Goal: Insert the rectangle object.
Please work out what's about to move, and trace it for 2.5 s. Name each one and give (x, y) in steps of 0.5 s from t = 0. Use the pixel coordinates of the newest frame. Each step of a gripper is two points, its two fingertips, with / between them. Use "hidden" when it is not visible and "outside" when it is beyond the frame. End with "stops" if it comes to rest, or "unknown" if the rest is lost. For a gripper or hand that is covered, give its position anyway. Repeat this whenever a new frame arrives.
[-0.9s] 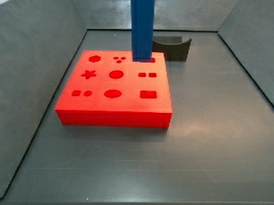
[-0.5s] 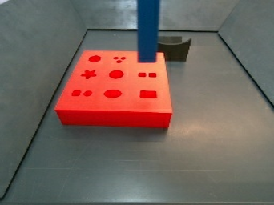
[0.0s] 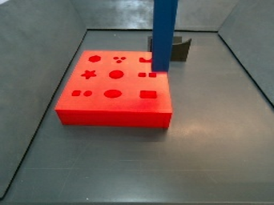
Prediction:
blue rectangular peg: (164, 28) (152, 46) (151, 51) (151, 56) (153, 63) (154, 69)
robot gripper: outside (140, 26)/(167, 26) (138, 31)/(166, 31) (139, 38)/(166, 39) (141, 47)/(167, 49) (144, 56)/(168, 58)

